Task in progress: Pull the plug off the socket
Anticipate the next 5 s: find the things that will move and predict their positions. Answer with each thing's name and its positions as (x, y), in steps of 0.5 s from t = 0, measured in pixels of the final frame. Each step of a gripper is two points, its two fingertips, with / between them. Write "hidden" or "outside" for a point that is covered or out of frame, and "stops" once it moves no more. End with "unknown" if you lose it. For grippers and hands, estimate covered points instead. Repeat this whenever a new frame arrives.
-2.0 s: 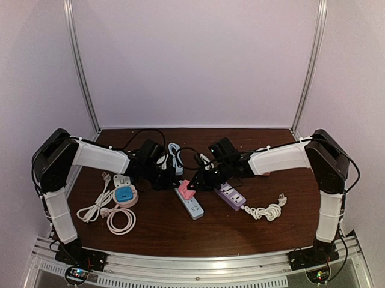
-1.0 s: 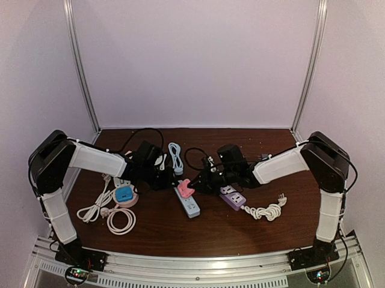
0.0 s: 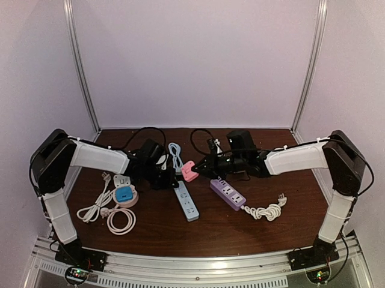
flat pink plug adapter: (189, 171) (231, 147) (279, 160) (295, 171) (291, 179) stops
robot's left gripper: (178, 186)/(178, 186) (180, 166)/(181, 166) (171, 164)/(172, 164) (167, 168)/(169, 168) (167, 166)/(169, 166) (161, 164)/(165, 164) (135, 155)/(145, 154) (120, 150)/(141, 154) (123, 155)/(140, 161) (127, 156)/(139, 159) (144, 159)/(155, 160)
robot's right gripper: (193, 169)/(195, 171) (232, 146)/(235, 147) (284, 158)/(288, 158) (294, 168)/(297, 167) (288, 177)/(294, 176) (282, 179)/(296, 176) (273, 166)/(294, 165) (260, 161)/(281, 162) (254, 164)/(275, 165) (250, 165)/(270, 167) (245, 167)/(265, 169)

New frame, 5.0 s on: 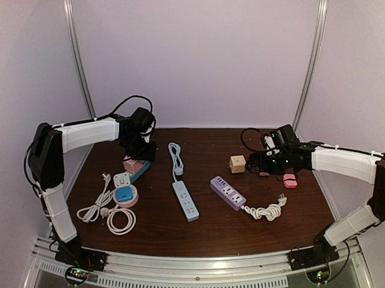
pink cube adapter: (133, 164) (132, 162) (132, 163) (138, 162) (145, 161) (166, 163) (168, 160) (150, 157) (144, 157) (148, 157) (149, 156)
teal power strip: (138, 170) (138, 170) (138, 170) (143, 169) (149, 168) (173, 169) (175, 166) (158, 161) (152, 161) (156, 161) (156, 159)
white plug adapter: (122, 180) (122, 180) (122, 180) (129, 182) (137, 186) (156, 194) stops
round pink socket: (125, 197) (125, 197) (125, 197) (130, 199) (136, 203) (150, 211) stops
blue plug adapter: (124, 194) (124, 194) (124, 194) (128, 197) (134, 201) (147, 208) stops
robot's left gripper: (143, 158)/(154, 159) (135, 148)/(152, 153) (125, 148)/(143, 155) (130, 159)/(141, 164) (140, 156)/(153, 158) (160, 159)/(174, 156) (162, 157)/(175, 153) (144, 153)/(157, 147) (138, 155)/(150, 150) (142, 154)/(154, 149) (143, 153)/(155, 149)
robot's right gripper: (245, 167)/(265, 168) (241, 171)/(261, 171) (239, 173)/(259, 173) (238, 174)/(258, 175) (226, 172)/(246, 172) (191, 173)/(209, 174) (175, 167)/(188, 170) (157, 169)/(169, 171) (149, 170)/(158, 173) (157, 168)/(161, 171) (157, 168)/(162, 171)

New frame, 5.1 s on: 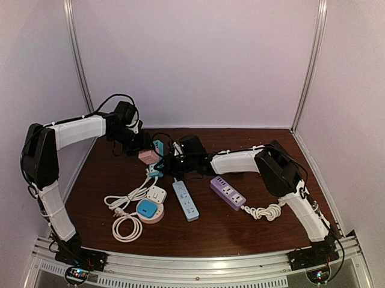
light blue power strip: (186, 200) (186, 200) (186, 200) (186, 200) (186, 200) (186, 200) (186, 200) (186, 200) (179, 201) (179, 201) (174, 200)
pink cube adapter: (149, 156) (149, 155) (149, 156) (150, 157) (150, 157) (149, 157) (148, 156) (147, 152) (145, 144) (140, 145) (133, 151)
teal power strip: (156, 159) (158, 158) (158, 158) (159, 159) (159, 159) (158, 158) (158, 157) (161, 157) (173, 157) (173, 158) (176, 159)
robot's left gripper: (142, 153)/(154, 148) (143, 152)/(155, 147) (142, 153)/(153, 147) (143, 154)/(154, 148) (144, 156)/(154, 150) (141, 154)/(152, 148) (141, 154)/(152, 148) (140, 151)/(151, 146) (137, 143)/(148, 137) (133, 145)/(144, 139) (126, 150)/(137, 144)
robot's right gripper: (157, 167)/(161, 170) (158, 166)/(163, 169) (158, 167)/(163, 169) (159, 168)/(164, 170) (160, 169)/(165, 171) (159, 167)/(164, 169) (159, 167)/(163, 168) (159, 165)/(164, 167) (172, 165)/(177, 167) (168, 164)/(177, 168) (170, 166)/(184, 169)

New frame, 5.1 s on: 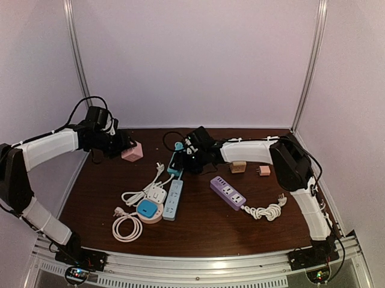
light blue power strip: (173, 200) (173, 200) (173, 200) (173, 200) (173, 200) (173, 200) (173, 200) (173, 200) (178, 196) (180, 193) (180, 193)
pink cube adapter: (132, 152) (136, 156) (140, 157) (138, 158) (136, 159) (132, 161) stops
robot's left gripper: (125, 151)/(136, 145) (129, 158)/(138, 150) (135, 158)/(142, 150) (132, 160)/(139, 152) (128, 165)/(139, 154) (122, 166)/(133, 157) (116, 163)/(128, 155) (116, 159)/(128, 151) (122, 167)/(135, 160) (126, 182)/(139, 176) (129, 205)/(142, 201)
robot's right gripper: (172, 166)/(186, 169) (176, 157)/(193, 159) (184, 157)/(201, 158) (181, 158)/(191, 158) (179, 160)/(189, 160) (178, 160)/(185, 160) (172, 161)/(178, 161) (167, 163)/(180, 162) (180, 164)/(198, 164) (190, 161)/(208, 160) (168, 188)/(183, 183)

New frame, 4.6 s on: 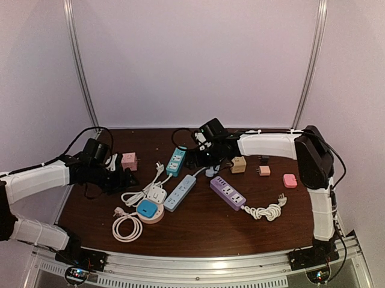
white plug adapter: (156, 194) (156, 194) (156, 194) (156, 194) (156, 194) (156, 194) (156, 194) (156, 194) (156, 193) (149, 179) (163, 163)
robot's left gripper: (126, 189)/(139, 183) (130, 209)/(144, 206) (131, 213)/(146, 210) (134, 212)/(148, 208) (134, 211)/(149, 207) (135, 211)/(150, 207) (135, 211)/(150, 207) (135, 211)/(150, 207) (135, 210)/(150, 206) (135, 210)/(150, 206) (131, 207)/(146, 204)
robot's right gripper: (185, 165)/(202, 163) (165, 189)/(179, 185) (160, 194)/(170, 192) (157, 195)/(163, 194) (158, 197)/(162, 197) (159, 196)/(161, 196) (159, 195)/(161, 196) (159, 194)/(161, 195) (160, 193)/(162, 194) (152, 178)/(153, 179) (163, 170)/(165, 171)

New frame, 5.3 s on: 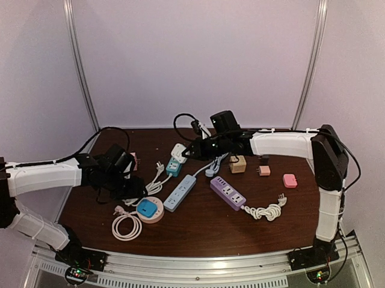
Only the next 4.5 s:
white plug adapter: (180, 153) (234, 138) (257, 139) (253, 144) (252, 146) (252, 147) hidden hidden hidden hidden
robot's left gripper: (131, 196)/(147, 194) (134, 186)/(150, 184) (133, 183)/(149, 181) (132, 182)/(147, 181) (131, 184)/(147, 182) (132, 185)/(148, 183) (133, 195)/(151, 198) (140, 200)/(159, 209) (138, 201)/(155, 212) (140, 203)/(154, 212)
robot's right gripper: (183, 155)/(186, 155) (236, 140)/(239, 140) (253, 138)/(256, 137) (253, 144)/(256, 144) (250, 146)/(255, 144) (246, 146)/(254, 144) (237, 143)/(246, 143) (224, 157)/(233, 157) (215, 166)/(224, 165) (208, 168)/(217, 168)

